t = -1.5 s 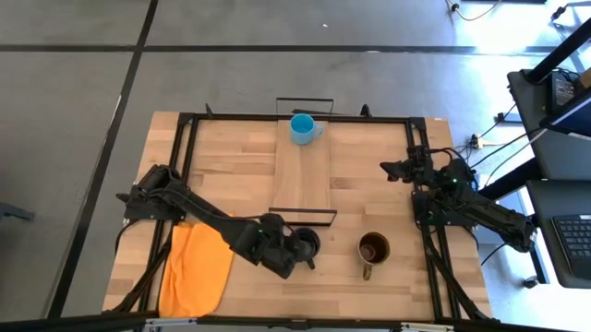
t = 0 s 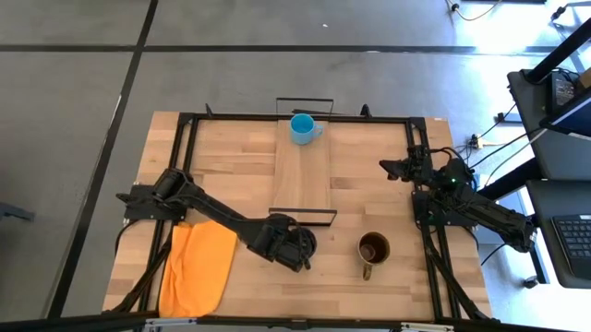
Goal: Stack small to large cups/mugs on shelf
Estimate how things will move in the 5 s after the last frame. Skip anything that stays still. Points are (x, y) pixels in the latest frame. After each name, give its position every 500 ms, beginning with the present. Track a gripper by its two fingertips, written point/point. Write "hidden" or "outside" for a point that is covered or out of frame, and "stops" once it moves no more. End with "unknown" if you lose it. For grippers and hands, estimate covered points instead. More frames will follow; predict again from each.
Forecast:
black mug: (301, 245) (284, 259) (267, 272) (273, 263) (273, 263) (273, 263) (273, 263) hidden (273, 263) stops
robot's left gripper: (286, 242)/(291, 243) (281, 257)/(282, 257) (250, 268)/(252, 268) (258, 261)/(260, 260) (257, 260)/(264, 260) (259, 244)/(266, 245) (269, 237)/(274, 239) (273, 236)/(279, 238) (263, 233)/(266, 234) (245, 239)/(246, 239) (238, 249)/(238, 249)
robot's right gripper: (381, 162)/(380, 163) (381, 163)/(379, 164) (380, 164)/(378, 165) (380, 165)/(378, 166) (380, 167)/(378, 167) (380, 170)/(378, 171) (394, 186)/(393, 187) (381, 193)/(381, 193) (354, 215)/(354, 215) (319, 244)/(319, 244) (302, 263)/(302, 263)

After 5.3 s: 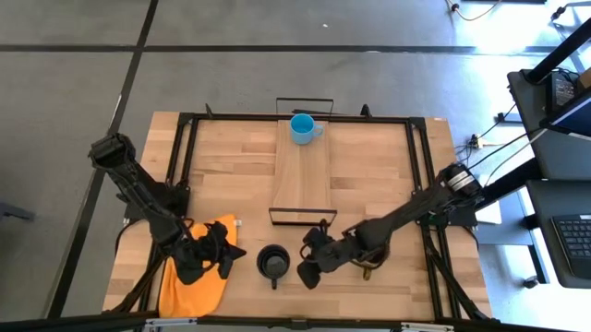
robot's left gripper: (247, 253)/(247, 253) (254, 248)/(254, 248) (261, 245)/(261, 245) (267, 256)/(267, 256) (257, 271)/(257, 272) (251, 278)/(251, 278) (255, 258)/(255, 258) (261, 255)/(261, 256) (258, 262)/(258, 263) (256, 267)/(256, 267) (256, 258)/(256, 258)
robot's right gripper: (299, 268)/(299, 268) (297, 271)/(297, 271) (295, 271)/(295, 271) (295, 271)/(295, 271) (288, 255)/(288, 255) (285, 251)/(285, 251) (291, 262)/(291, 262) (292, 264)/(292, 264) (289, 259)/(289, 259) (286, 246)/(286, 246) (292, 261)/(292, 261)

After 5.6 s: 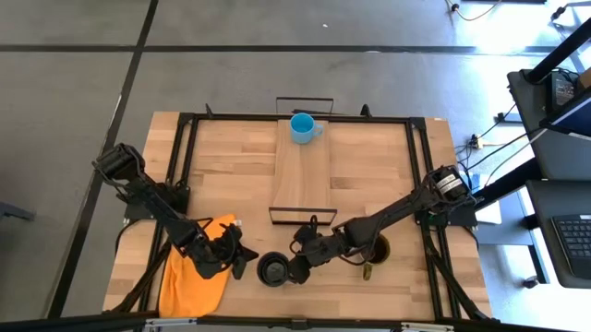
robot's left gripper: (259, 255)/(259, 256) (261, 257)/(261, 257) (260, 260)/(260, 260) (257, 266)/(257, 266) (256, 267)/(257, 267) (251, 274)/(251, 275) (252, 277)/(252, 278) (253, 275)/(253, 276) (253, 275)/(253, 275) (254, 268)/(254, 268) (247, 264)/(247, 264)
robot's right gripper: (290, 264)/(290, 264) (293, 270)/(293, 270) (293, 269)/(293, 269) (290, 264)/(290, 264) (285, 256)/(285, 256) (281, 256)/(281, 256) (260, 255)/(260, 255) (273, 240)/(273, 240) (262, 273)/(262, 273) (267, 251)/(269, 243) (287, 268)/(294, 262)

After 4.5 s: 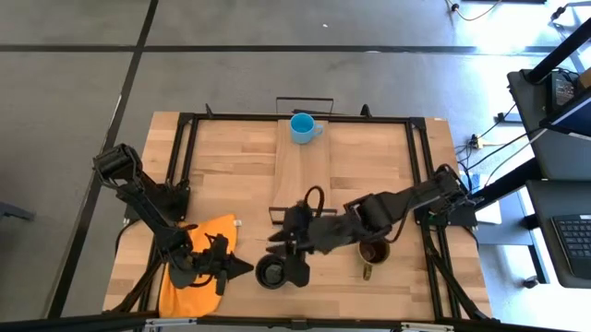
black mug: (272, 272) (272, 272) (272, 272) (272, 272) (273, 273) (276, 276) (278, 279) (274, 262) (278, 219) (295, 169) (302, 162)
robot's left gripper: (254, 268)/(254, 268) (247, 264)/(247, 264) (246, 265)/(246, 266) (249, 264)/(249, 264) (253, 262)/(253, 262) (254, 261)/(254, 262) (253, 261)/(254, 262) (253, 261)/(254, 262) (254, 261)/(254, 262) (255, 259)/(255, 260) (259, 253)/(260, 254)
robot's right gripper: (267, 251)/(269, 243) (287, 268)/(294, 262) (292, 271)/(299, 267) (285, 269)/(292, 265) (284, 266)/(290, 262) (280, 267)/(287, 264) (285, 269)/(285, 268) (289, 257)/(289, 257) (292, 200)/(293, 199) (302, 151)/(302, 151) (301, 152)/(302, 151)

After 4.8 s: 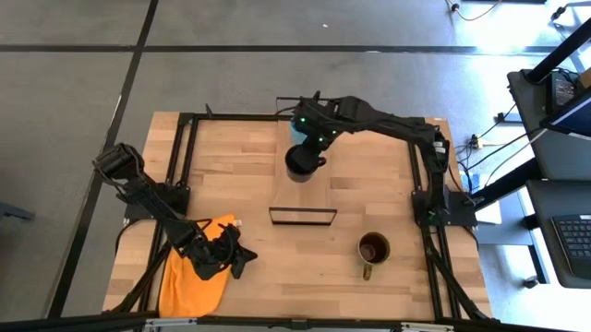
robot's left gripper: (258, 255)/(258, 256) (263, 246)/(264, 247) (267, 241)/(267, 241) (267, 241)/(268, 241) (267, 242)/(267, 242) (265, 245)/(265, 246) stops
robot's right gripper: (306, 153)/(306, 152) (308, 144)/(308, 144) (307, 143)/(307, 143) (308, 144)/(309, 144) (307, 149)/(308, 148) (311, 151)/(312, 150) (309, 149)/(311, 148) (309, 149)/(310, 148) (310, 148)/(314, 144) (310, 144)/(314, 140) (318, 136)/(324, 130)

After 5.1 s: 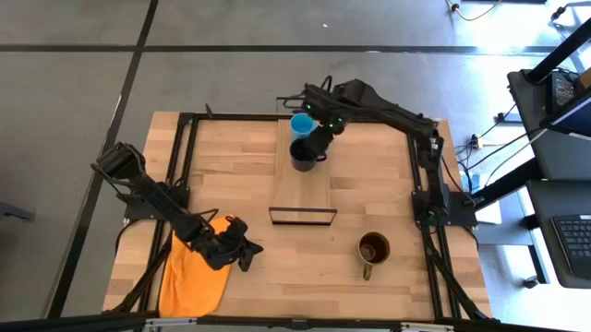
olive-brown mug: (373, 252) (373, 252) (373, 252) (373, 252) (374, 252) (377, 252) (378, 244) (376, 207) (354, 184) (326, 183) (309, 190)
robot's left gripper: (263, 249)/(264, 249) (262, 249)/(263, 250) (262, 257)/(263, 257) stops
robot's right gripper: (322, 138)/(328, 132) (334, 213)/(337, 206) (392, 241)/(399, 239) (390, 250)/(398, 248) (386, 251)/(393, 250) (389, 250)/(391, 249) (388, 240)/(389, 239) (390, 197)/(392, 196) (363, 170)/(364, 169) (330, 171)/(331, 170) (306, 178)/(306, 177)

